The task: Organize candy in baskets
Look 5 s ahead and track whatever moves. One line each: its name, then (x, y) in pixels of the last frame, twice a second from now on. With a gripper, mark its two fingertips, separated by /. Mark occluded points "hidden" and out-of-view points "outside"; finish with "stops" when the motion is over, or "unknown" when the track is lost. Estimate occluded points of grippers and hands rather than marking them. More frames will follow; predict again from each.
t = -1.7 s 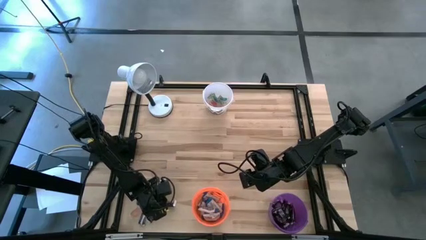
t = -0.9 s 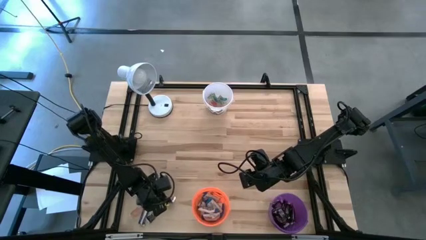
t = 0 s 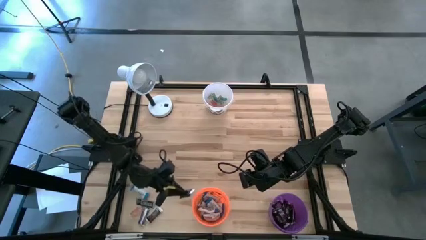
dark candy with silver wrapper end: (188, 193) (192, 186) (196, 179) (203, 165) (206, 158) stops
robot's left gripper: (185, 194)/(185, 194) (191, 186)/(191, 186) (193, 182)/(193, 182) (201, 167)/(201, 167) (205, 158)/(205, 158) (206, 156)/(206, 156) (203, 162)/(203, 162) (202, 164)/(202, 164) (204, 160)/(204, 160) (204, 160)/(204, 160) (201, 162)/(201, 163)
robot's right gripper: (243, 178)/(249, 176) (243, 178)/(249, 176) (236, 167)/(242, 165) (211, 158)/(214, 155) (209, 158)/(212, 155) (203, 161)/(206, 158) (205, 163)/(208, 160) (206, 161)/(209, 159) (205, 159)/(208, 157) (203, 158)/(203, 158) (203, 160)/(203, 160)

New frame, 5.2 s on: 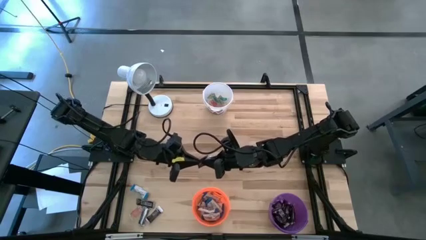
dark candy with silver wrapper end: (203, 161) hidden hidden hidden hidden hidden hidden (284, 211) stops
robot's left gripper: (199, 162)/(199, 163) (193, 169)/(193, 171) (189, 174)/(189, 175) (189, 174)/(189, 175) (188, 176)/(188, 177) (167, 190)/(167, 191) (145, 200)/(146, 201) (138, 202)/(138, 204) (141, 204)/(141, 207) (143, 201)/(143, 203) (146, 202)/(146, 204)
robot's right gripper: (203, 160)/(203, 160) (207, 180)/(207, 180) (247, 222)/(247, 222) (287, 208)/(287, 208) (288, 209)/(293, 207) (266, 208)/(272, 206) (242, 191)/(246, 188) (235, 183)/(239, 179) stops

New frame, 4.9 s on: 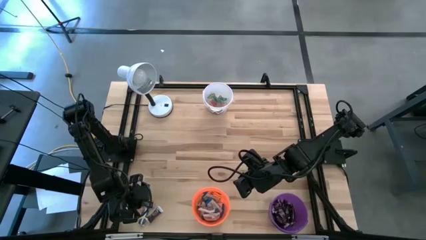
dark brown mini chocolate bar: (144, 203) (144, 203) hidden hidden hidden hidden (158, 195) (176, 190) (186, 180) (188, 176) (189, 175)
robot's left gripper: (146, 202)/(146, 204) (145, 207)/(145, 211) (145, 202)/(144, 208) (147, 199)/(144, 204) (149, 197)/(148, 201) (150, 198)/(150, 199) (156, 194)/(156, 194) (176, 190)/(176, 190) (185, 180)/(185, 180) (187, 176)/(187, 177) (187, 176)/(187, 177)
robot's right gripper: (234, 182)/(239, 179) (234, 182)/(239, 179) (234, 182)/(239, 179) (234, 182)/(239, 179) (234, 182)/(239, 179) (234, 182)/(239, 179) (234, 182)/(239, 179) (234, 182)/(239, 178) (235, 184)/(239, 181) (232, 180)/(237, 177) (230, 175)/(235, 172)

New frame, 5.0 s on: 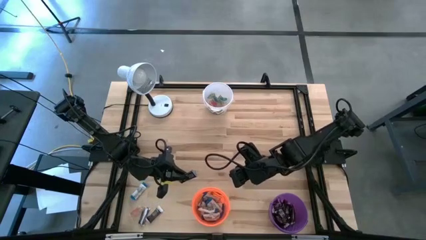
dark brown mini chocolate bar: (189, 175) (191, 173) (193, 170) (195, 167) (196, 166) (196, 167) (198, 174) (208, 186) hidden (282, 213) hidden
robot's left gripper: (187, 176)/(187, 177) (187, 176)/(187, 177) (192, 172)/(192, 172) (195, 167)/(195, 167) (196, 165)/(196, 165) (196, 164)/(196, 165) (191, 166)/(190, 171) (187, 167)/(187, 172) (187, 166)/(188, 171) (189, 162)/(190, 167) (188, 162)/(190, 166)
robot's right gripper: (230, 175)/(235, 172) (226, 166)/(232, 165) (208, 163)/(212, 160) (197, 164)/(200, 161) (195, 163)/(198, 160) (196, 161)/(197, 161) (197, 162)/(197, 162) (209, 182)/(209, 182) (258, 197)/(258, 197) (292, 212)/(293, 212) (294, 210)/(300, 205)

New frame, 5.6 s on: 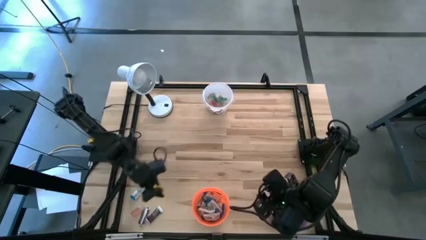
blue and white wrapped candy: (139, 191) (139, 191) (139, 191) (139, 191) (140, 191) (140, 191) (141, 191) (141, 191) (150, 194) (171, 196) (189, 200)
robot's left gripper: (164, 191)/(165, 195) (139, 194)/(139, 200) (142, 188)/(142, 194) (136, 190)/(137, 195) (137, 189)/(139, 194) (137, 185)/(141, 191) (138, 184)/(141, 190) (140, 188)/(141, 189) (150, 192)/(151, 194) (175, 194)/(175, 196) (195, 198)/(194, 200)
robot's right gripper: (258, 195)/(266, 189) (248, 218)/(255, 212) (245, 222)/(252, 216) stops

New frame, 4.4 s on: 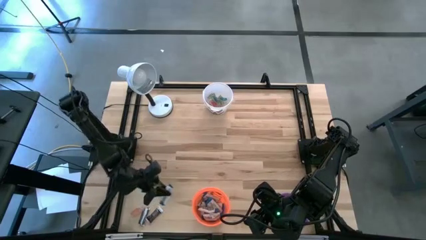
blue and white wrapped candy: (166, 195) (186, 199) (196, 200) (206, 202) stops
robot's left gripper: (168, 192)/(169, 194) (189, 197)/(189, 199) (206, 204)/(205, 207) (212, 201)/(211, 209) (191, 193)/(192, 201) (151, 197)/(155, 204) (133, 204)/(137, 210) (132, 203)/(136, 210) (132, 201)/(136, 207) (128, 220)/(131, 228) (129, 210)/(130, 219)

